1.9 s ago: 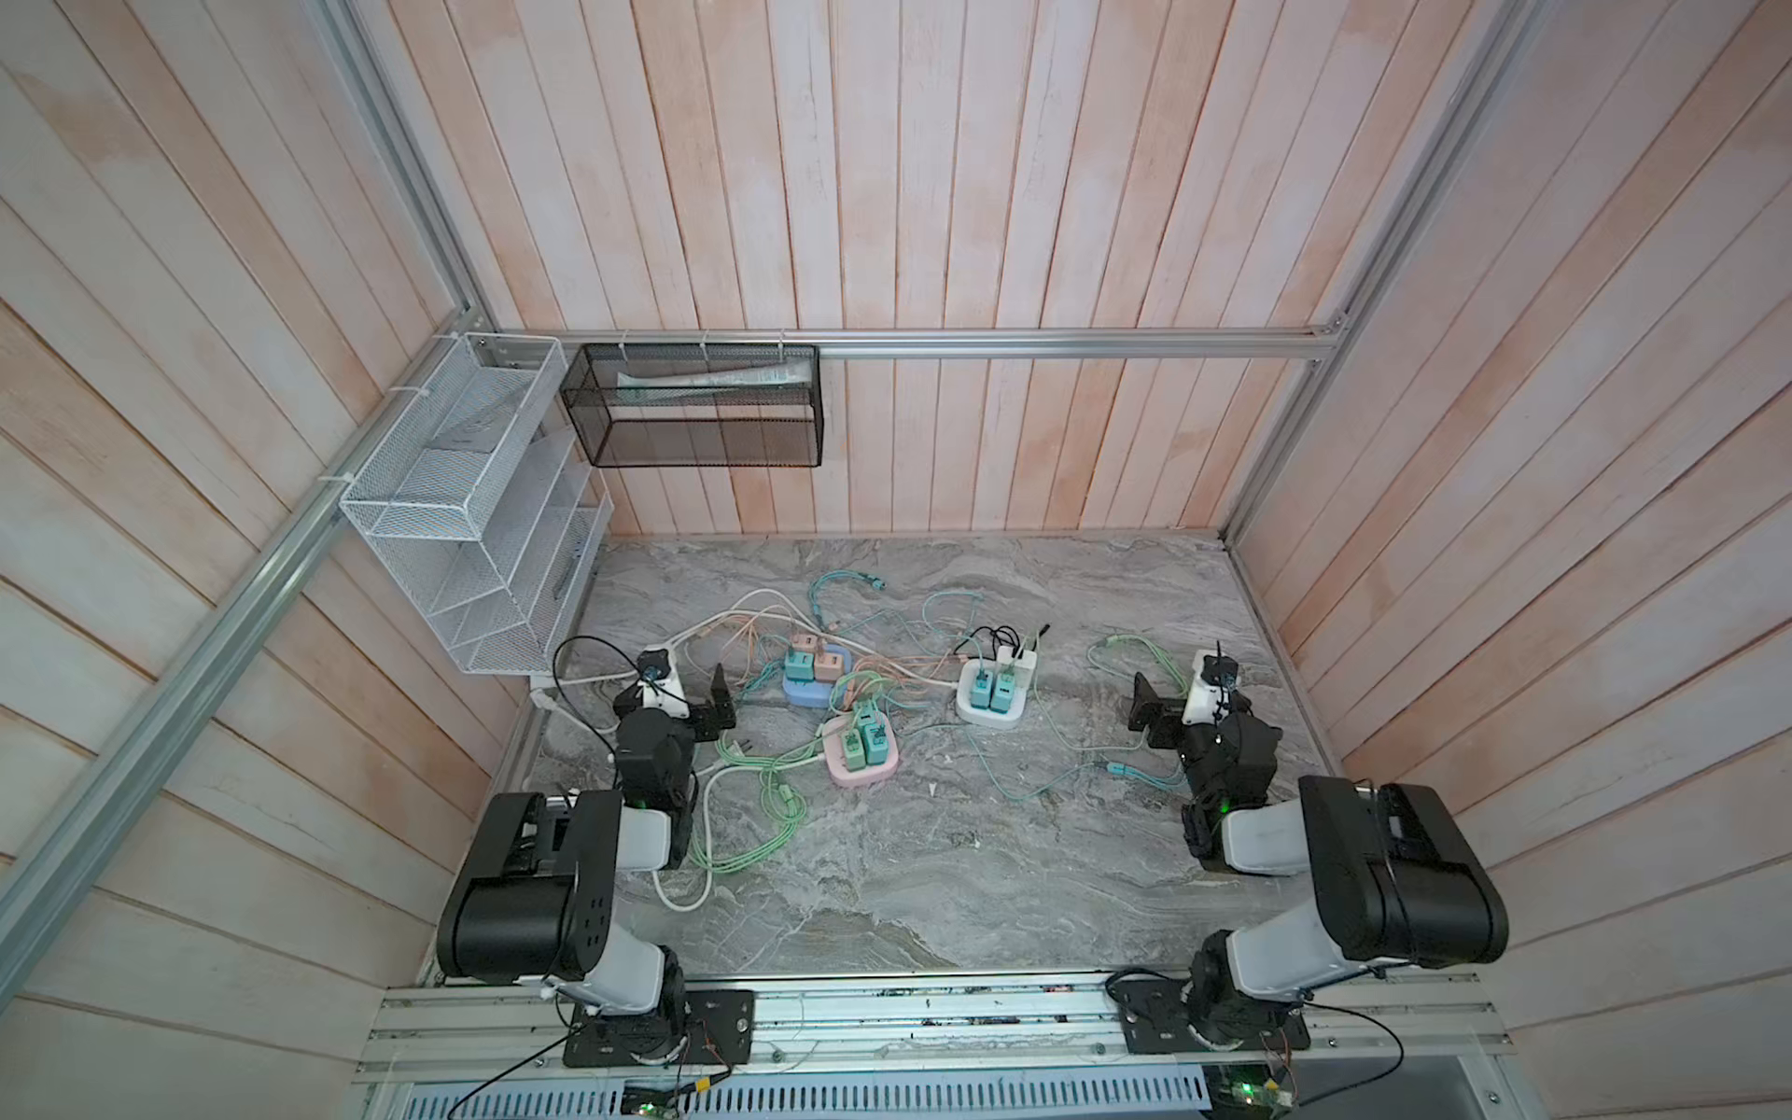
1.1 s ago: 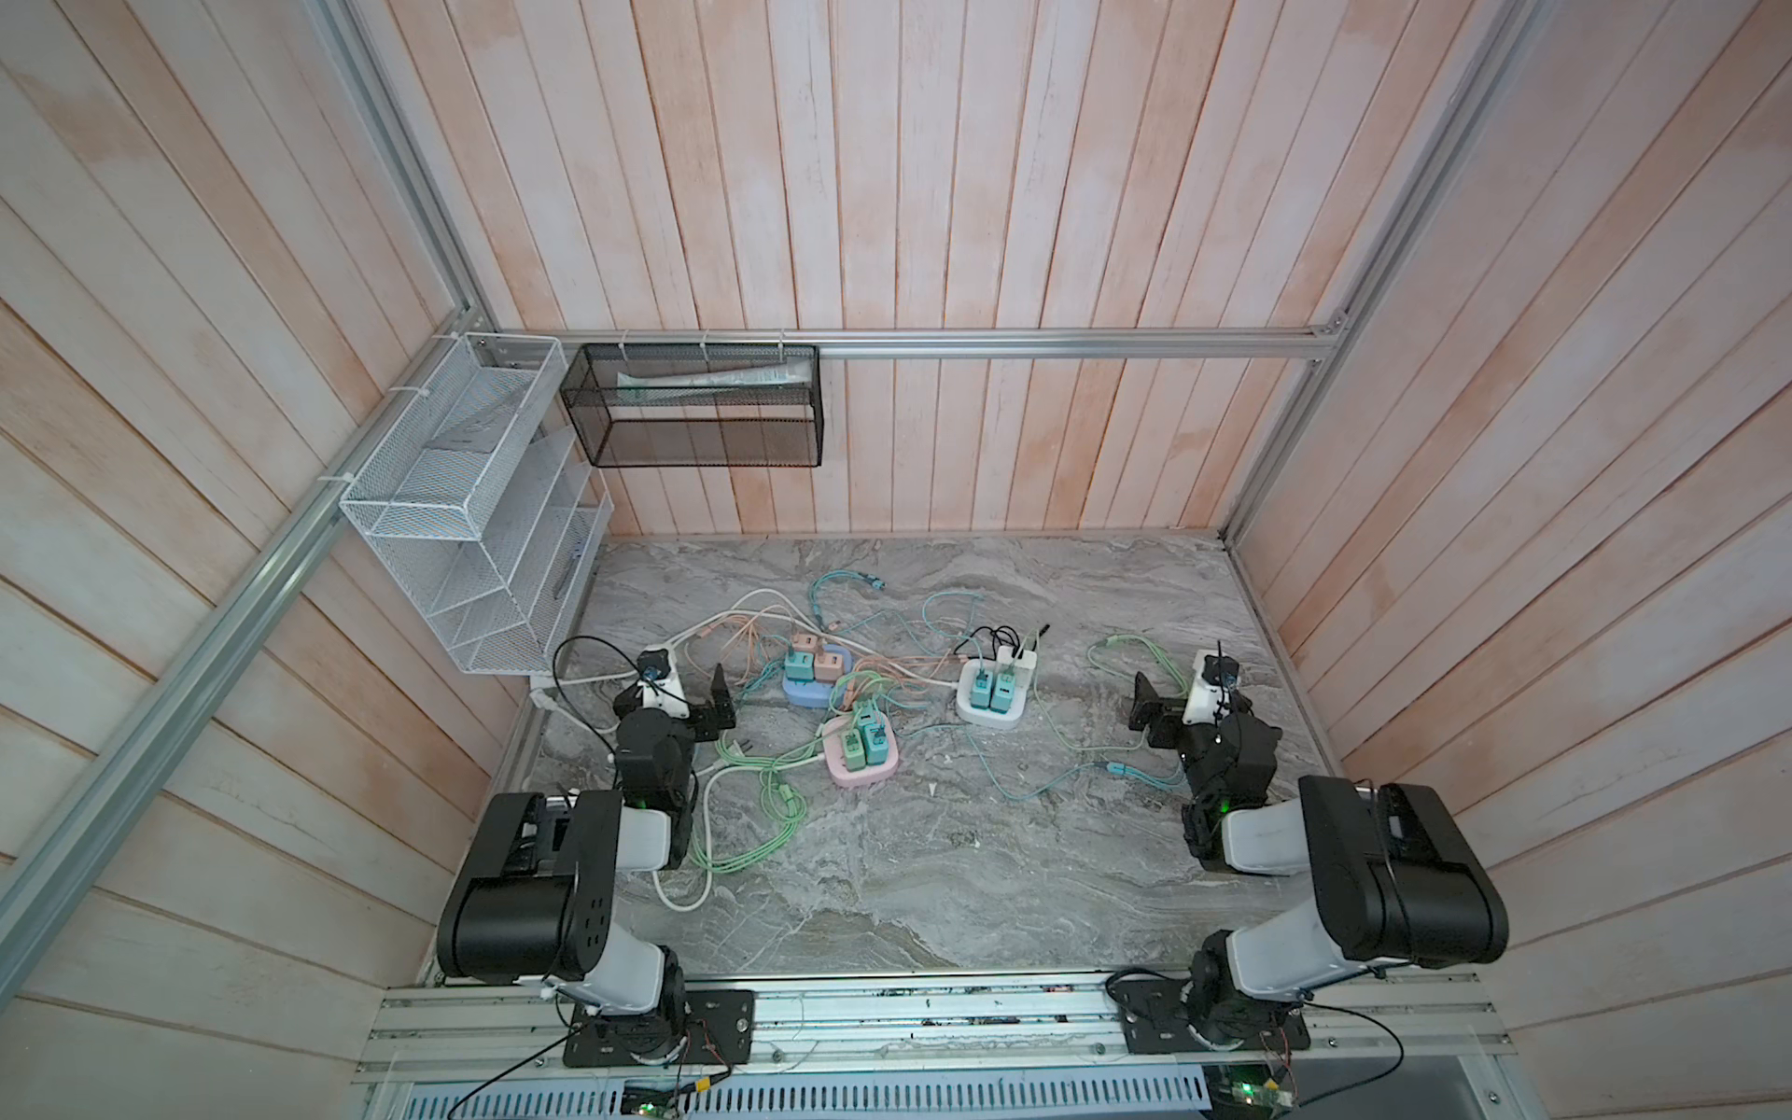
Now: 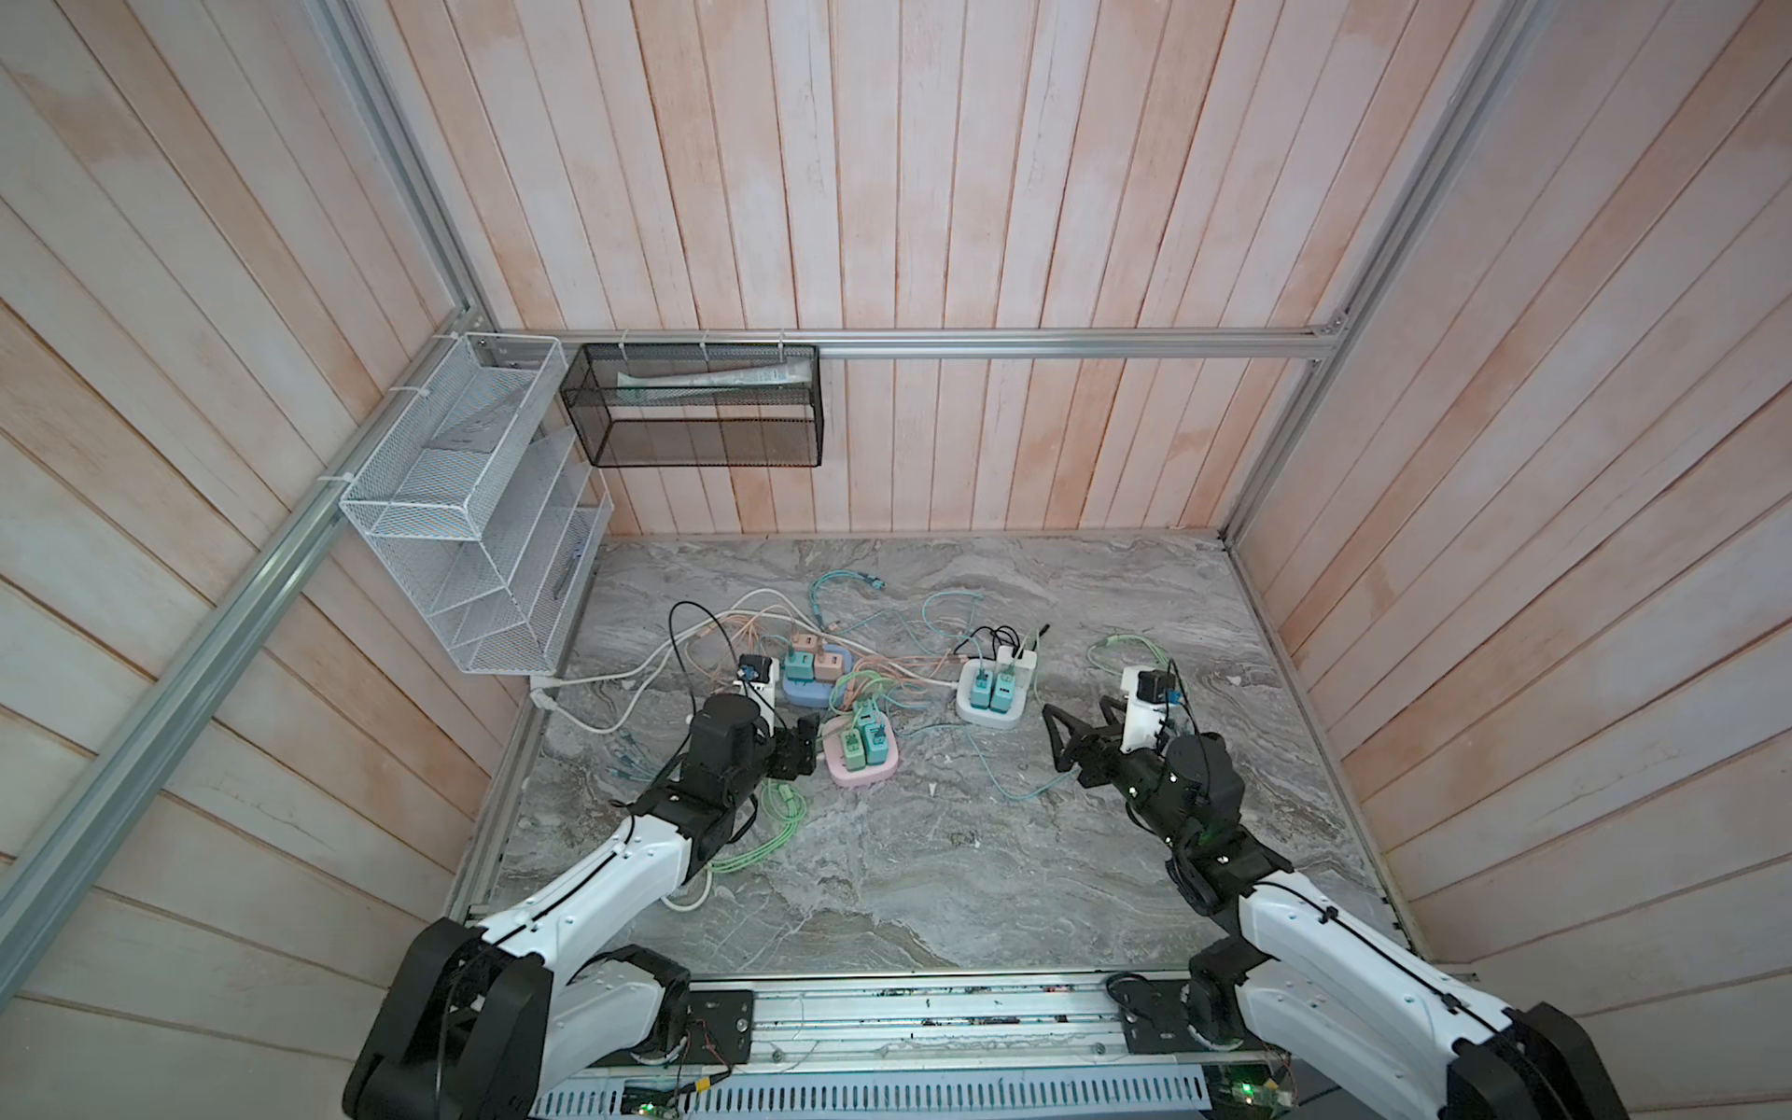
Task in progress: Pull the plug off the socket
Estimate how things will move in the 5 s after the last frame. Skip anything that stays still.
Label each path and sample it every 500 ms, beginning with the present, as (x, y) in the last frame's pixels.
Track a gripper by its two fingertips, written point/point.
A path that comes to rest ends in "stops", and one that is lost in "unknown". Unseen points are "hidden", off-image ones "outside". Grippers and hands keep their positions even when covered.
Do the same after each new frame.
pink power socket: (860, 753) (866, 755) (896, 769) (935, 791) stops
green plug: (854, 748) (858, 750) (890, 763) (930, 785) stops
teal plug with teal cable: (876, 745) (881, 747) (910, 758) (952, 780) stops
teal plug with green cable: (868, 722) (875, 727) (902, 738) (944, 758) stops
robot's left gripper: (761, 712)/(817, 719) (813, 730)/(842, 733) (850, 751)/(875, 757) (892, 772)/(917, 780) (888, 752)/(921, 763) (880, 782)/(920, 800) (891, 786)/(929, 819) (910, 780)/(941, 815) stops
robot's right gripper: (1049, 706)/(1101, 700) (1022, 714)/(1062, 706) (1028, 708)/(1069, 701) (1019, 736)/(1050, 725) (994, 781)/(1019, 769) (966, 785)/(986, 774) (956, 776)/(973, 766) stops

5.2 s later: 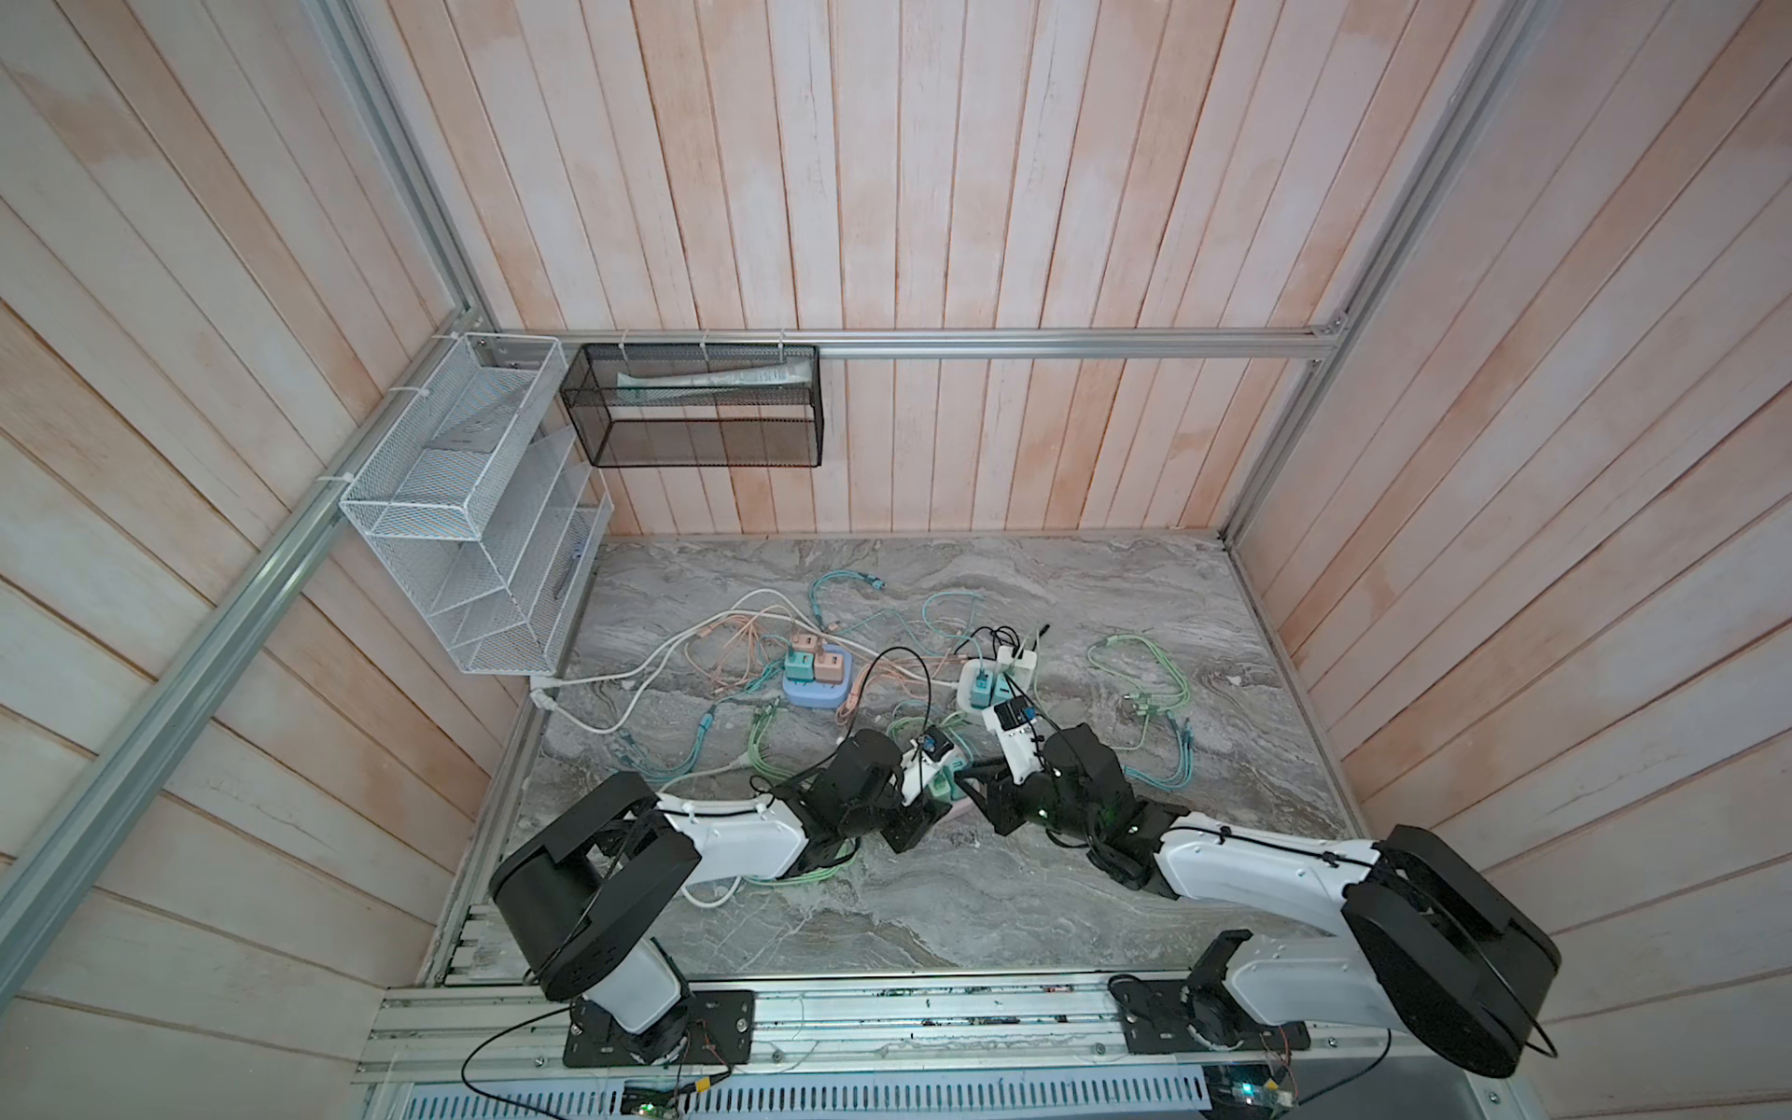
robot's left gripper: (925, 780)/(948, 809) (930, 780)/(949, 803) (929, 778)/(949, 799) (926, 775)/(947, 795) (922, 771)/(944, 790) (917, 773)/(939, 791) (908, 776)/(930, 794) (908, 777)/(930, 797) (905, 775)/(928, 793) (906, 774)/(928, 794) (914, 731)/(939, 749)

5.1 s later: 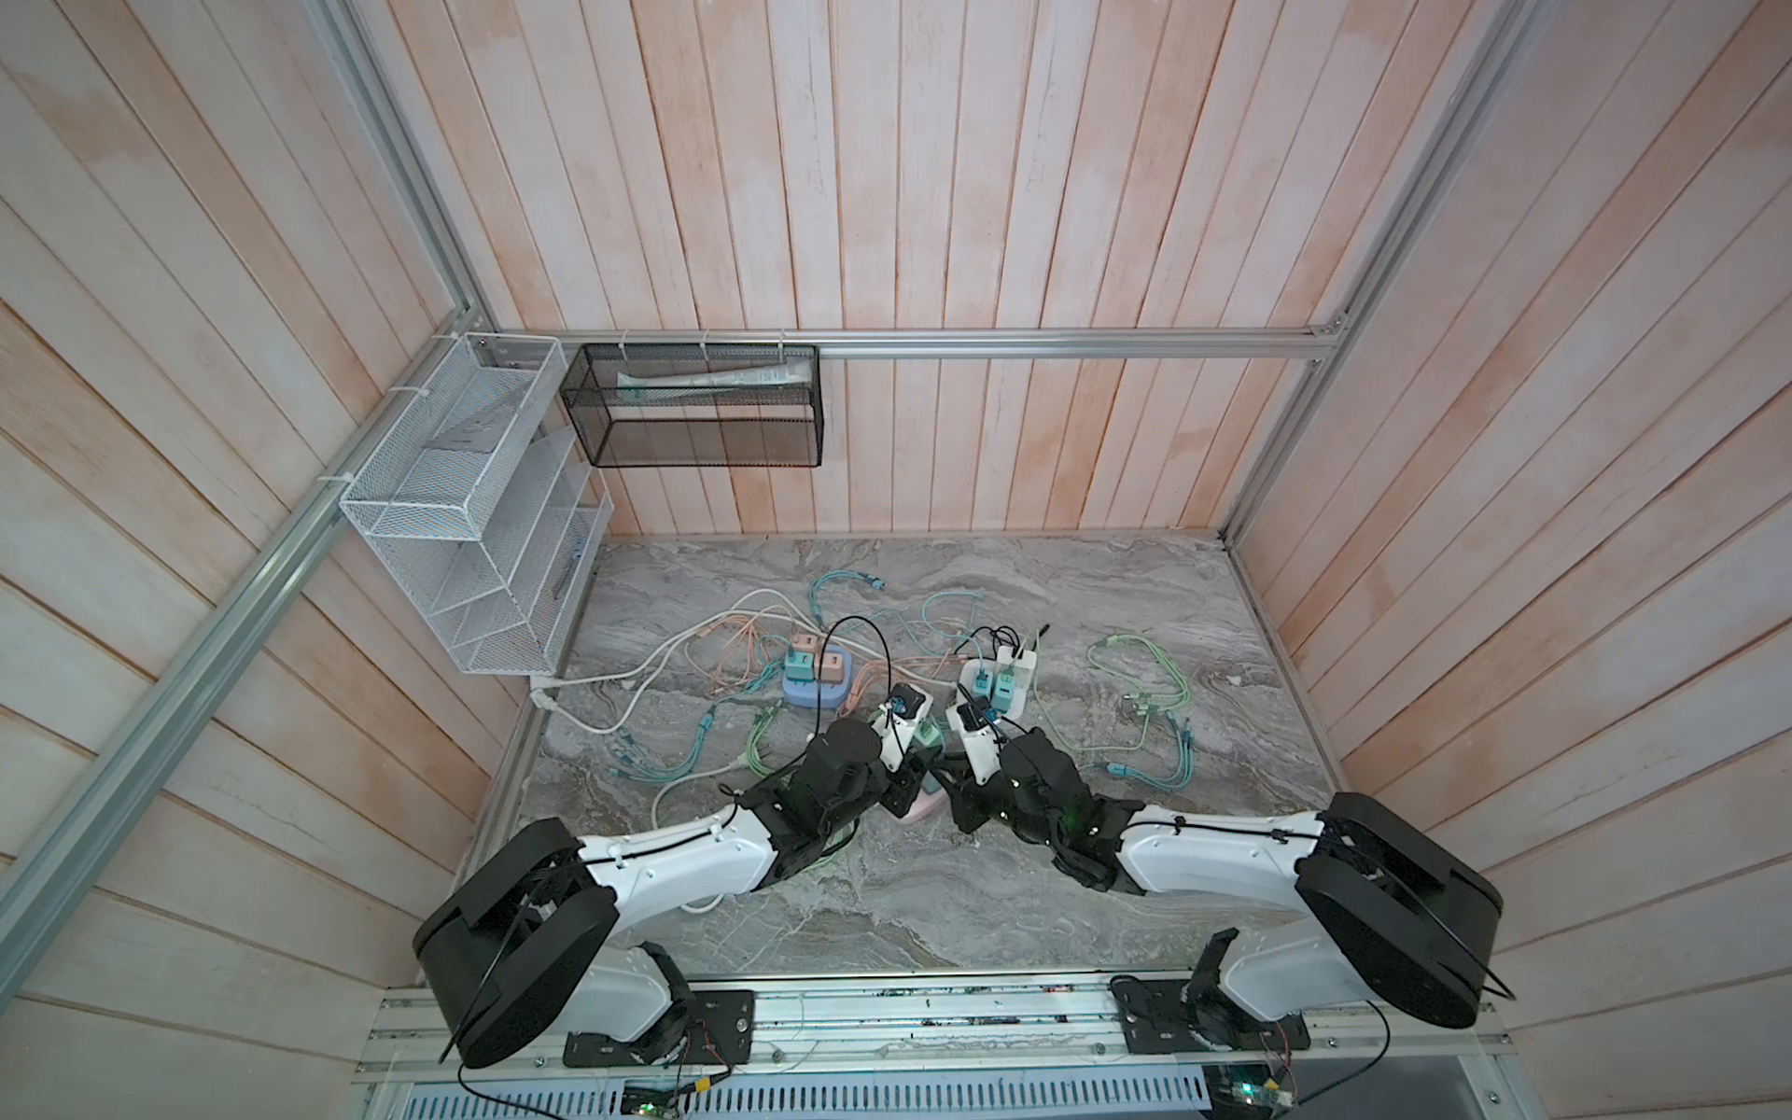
green plug: (918, 750) (887, 754) (856, 760) (844, 769) (844, 783) (843, 787) (843, 787) (843, 787) hidden hidden hidden
robot's left gripper: (913, 731)/(938, 749) (880, 749)/(905, 762) (837, 763)/(864, 767) (826, 779)/(852, 780) (806, 788)/(860, 784) (791, 768)/(849, 758) (793, 767)/(847, 759) (839, 747)/(889, 755) (855, 762)/(902, 774) stops
robot's right gripper: (932, 768)/(937, 765) (932, 767)/(938, 764) (934, 764)/(940, 761) (934, 767)/(943, 762) (935, 767)/(944, 763) (936, 770)/(948, 764) (941, 777)/(954, 770) (955, 807)/(985, 790) (942, 797)/(973, 779) (935, 789)/(960, 774) (933, 780)/(946, 772)

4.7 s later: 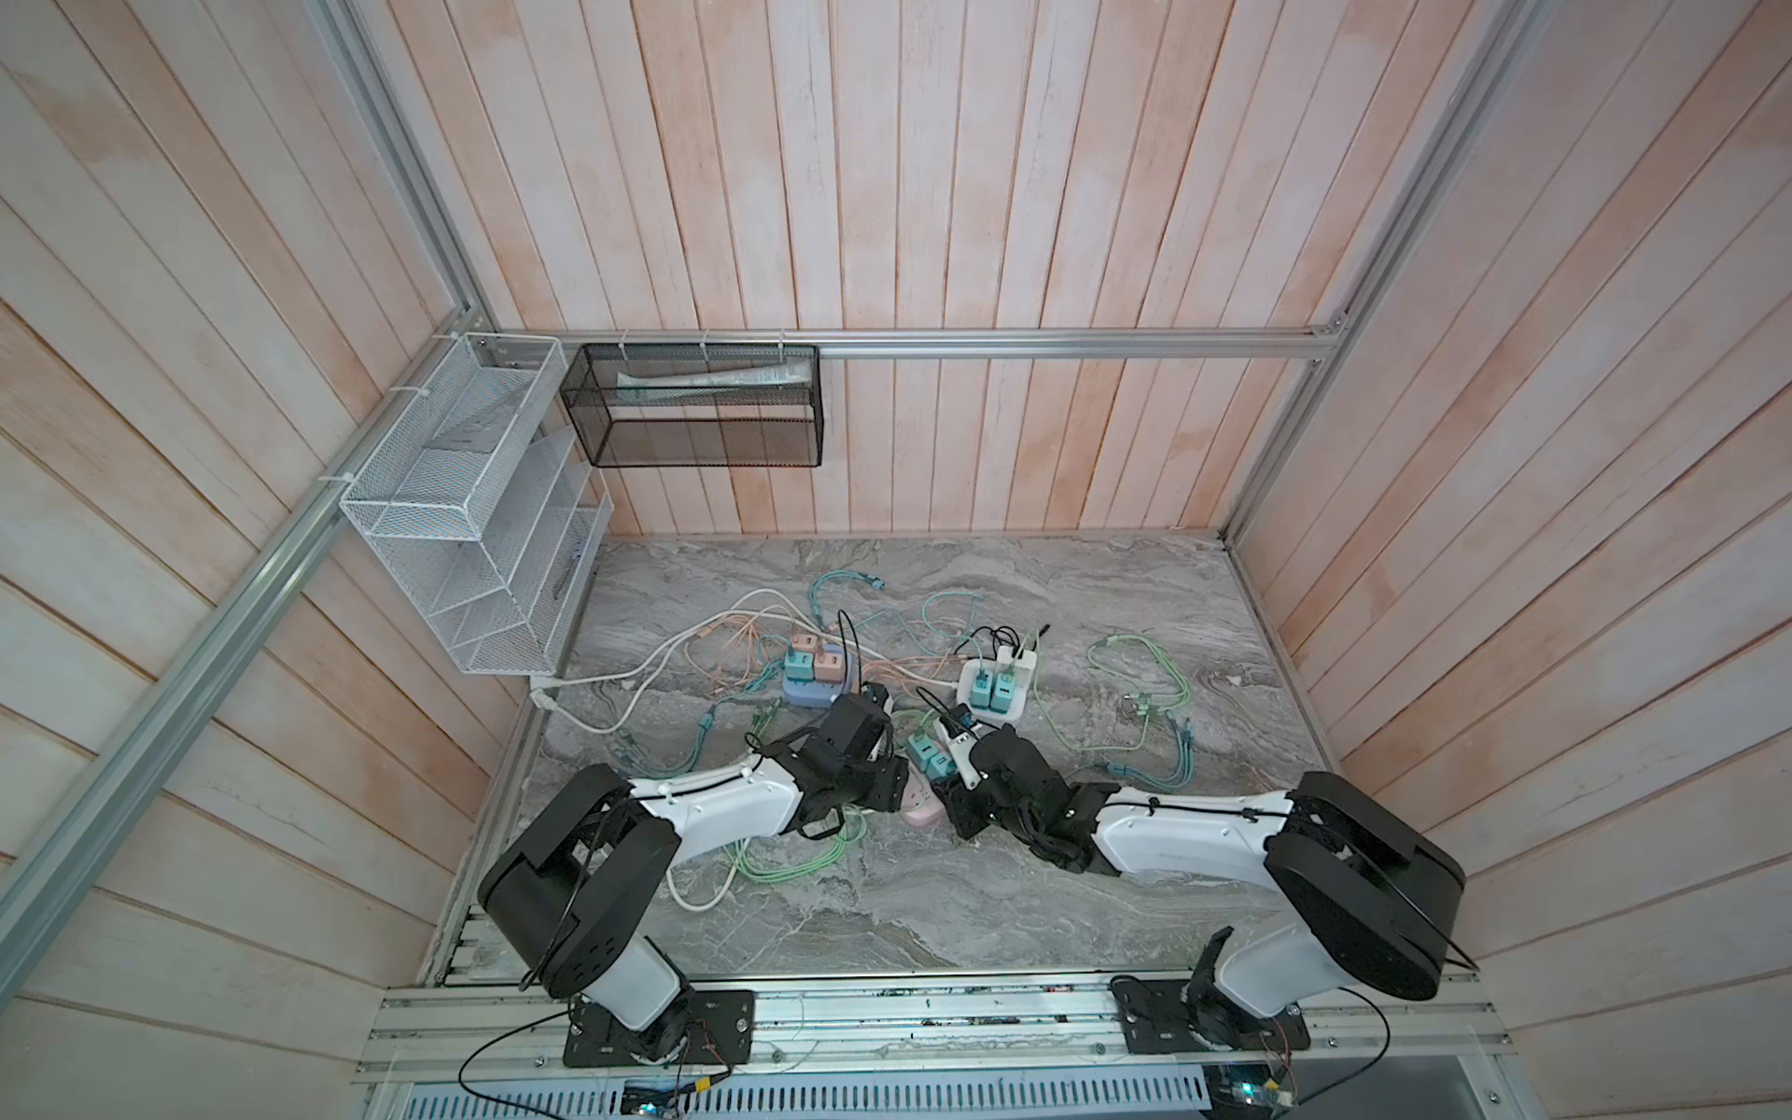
teal plug with teal cable: (941, 767) (938, 764) (938, 759) (938, 759) (936, 759) (935, 759) (941, 759) hidden hidden hidden (980, 759)
robot's right gripper: (933, 783)/(952, 771) (934, 779)/(946, 771) (936, 772)/(949, 764) (936, 772)/(950, 765) (939, 772)/(952, 765) (933, 775)/(947, 768) (942, 775)/(956, 769) (936, 771)/(950, 765) (940, 771)/(955, 765) (939, 769)/(953, 763) (967, 762)/(982, 758)

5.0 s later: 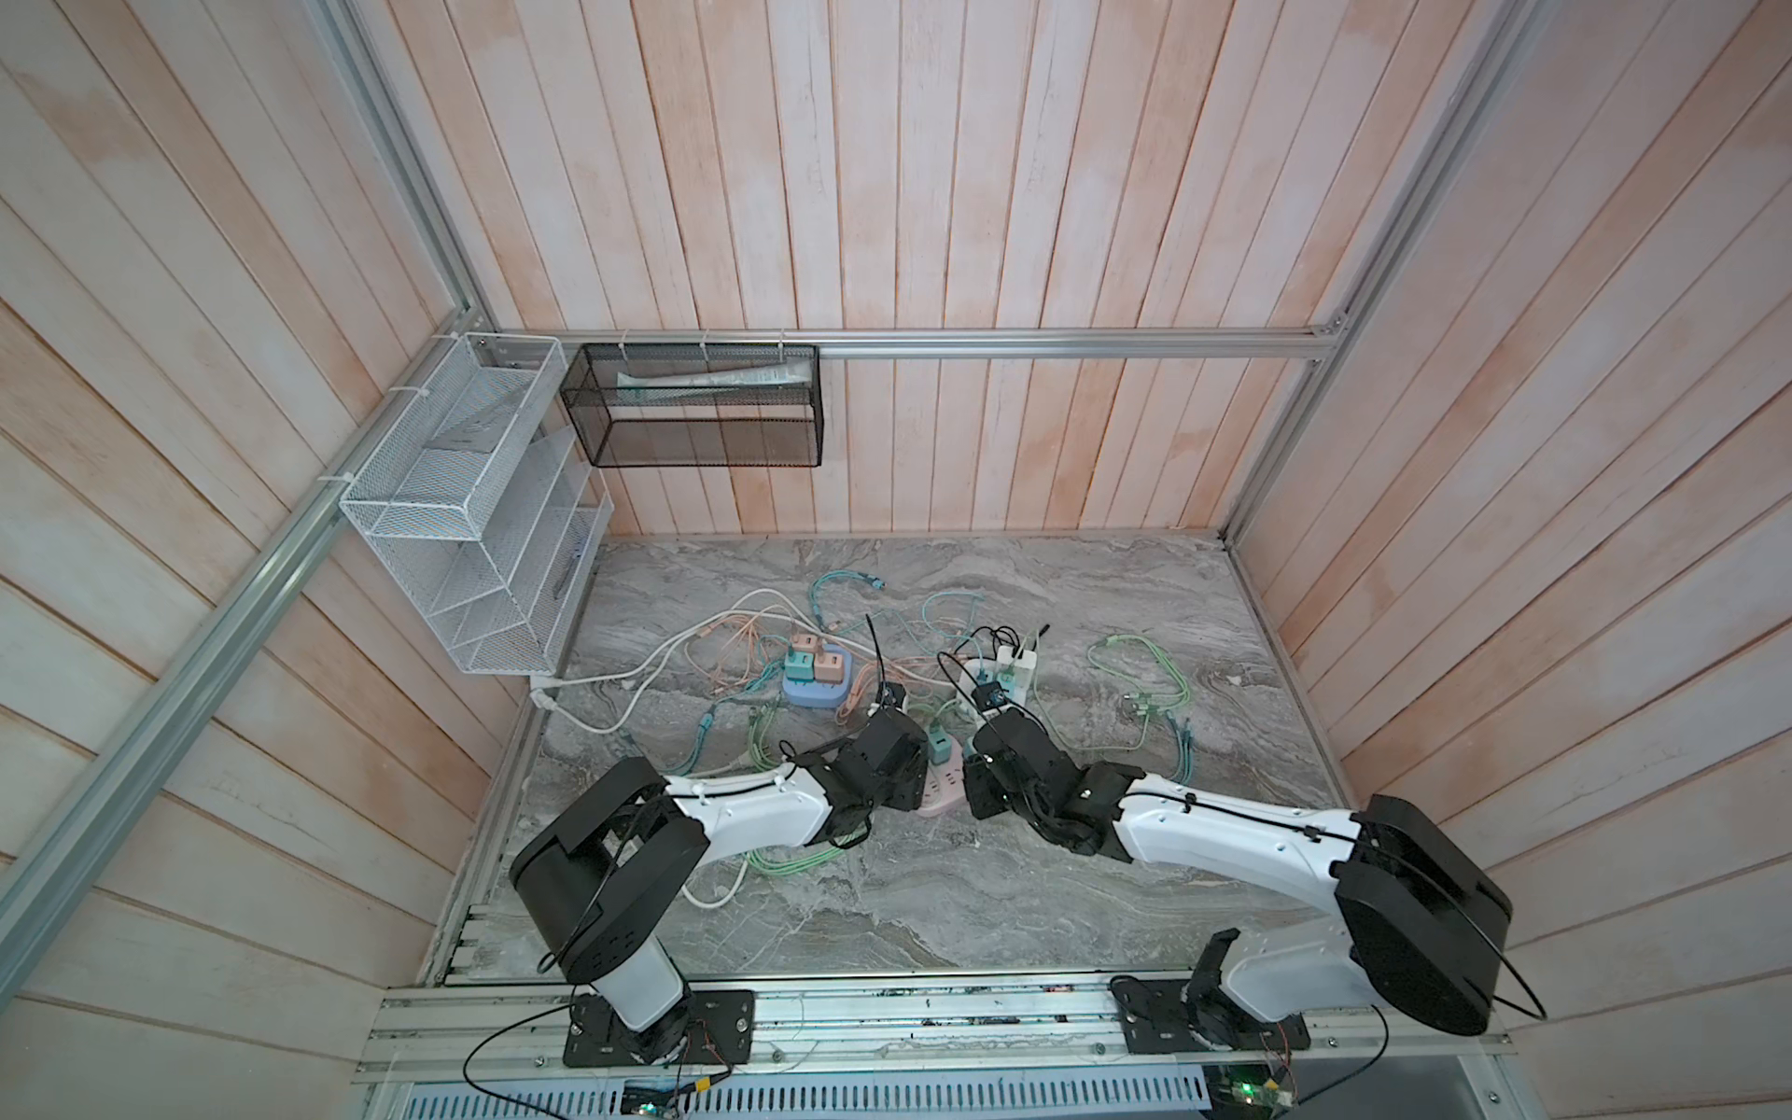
teal plug with teal cable: (980, 759) (1022, 772) (1054, 789) (1070, 801) (1074, 805) hidden hidden hidden hidden hidden hidden
robot's left gripper: (873, 759)/(919, 770) (875, 763)/(922, 777) (893, 766)/(939, 786) (895, 762)/(944, 789) (878, 755)/(931, 781) (849, 758)/(905, 778) (842, 757)/(896, 775) (830, 764)/(883, 781) (863, 750)/(915, 770) (872, 759)/(923, 780) (880, 760)/(930, 782)
robot's right gripper: (967, 762)/(982, 758) (1013, 784)/(1027, 782) (1055, 794)/(1068, 795) (1057, 796)/(1087, 804) (1080, 765)/(1120, 777) (1005, 774)/(1039, 767) (946, 778)/(978, 764) stops

